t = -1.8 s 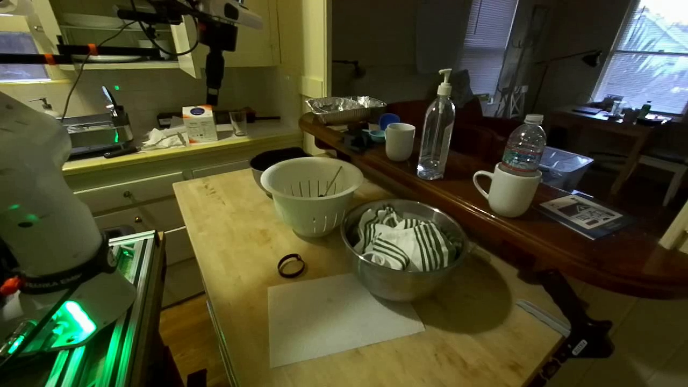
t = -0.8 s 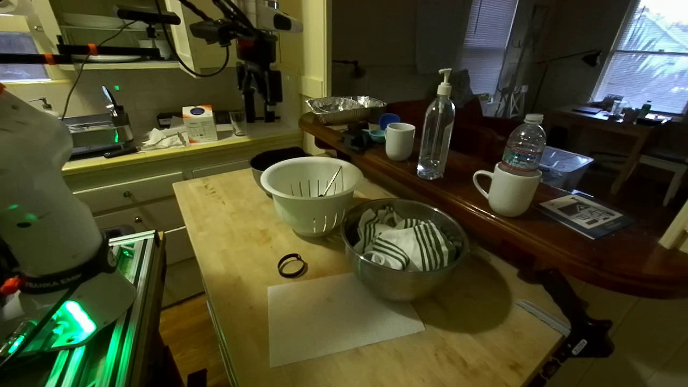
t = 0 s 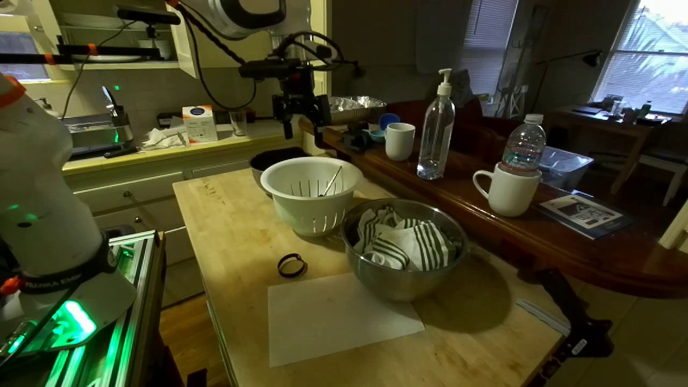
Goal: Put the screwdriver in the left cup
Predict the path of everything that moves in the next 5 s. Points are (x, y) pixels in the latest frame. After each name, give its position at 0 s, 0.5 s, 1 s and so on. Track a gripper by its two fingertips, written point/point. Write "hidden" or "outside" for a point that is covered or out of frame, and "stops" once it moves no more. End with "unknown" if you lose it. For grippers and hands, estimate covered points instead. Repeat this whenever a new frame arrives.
gripper: (319, 143)/(291, 140) (316, 158)/(290, 152) (321, 177)/(297, 169) (332, 196)/(310, 187) (327, 194)/(307, 185) (321, 199)/(302, 188) (332, 196)/(310, 188) (329, 203)/(308, 193) (335, 206)/(317, 197) (330, 202)/(324, 200) (327, 199)/(321, 196)

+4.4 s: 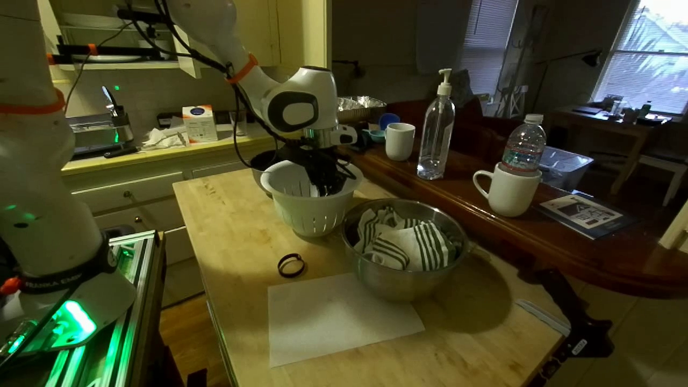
yellow and black screwdriver: (325, 193) (323, 188) (322, 182) (336, 160) (351, 139) (377, 112) (397, 76) (402, 67) (407, 80) (407, 89) (403, 99)
gripper: (332, 203)/(323, 199) (328, 200)/(322, 197) (332, 186)/(326, 184) (355, 149)/(349, 148) (367, 127)/(361, 126) (390, 100)/(384, 102) (412, 48)/(405, 53) (412, 45)/(405, 49) (418, 65)/(411, 67) (419, 75)/(412, 76) (412, 86)/(406, 87)

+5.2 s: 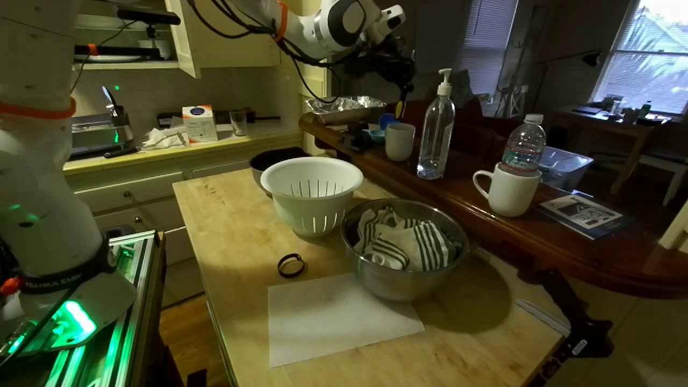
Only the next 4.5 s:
yellow and black screwdriver: (401, 104) (400, 108) (399, 113) (398, 117) (399, 121) (400, 125) (401, 127) stops
gripper: (412, 90)/(406, 91) (416, 98)/(410, 98) (411, 100)/(405, 101) (411, 104)/(405, 105) (417, 107)/(411, 109) (418, 110)/(412, 111) (416, 117)/(410, 117) (414, 122)/(408, 122) stops

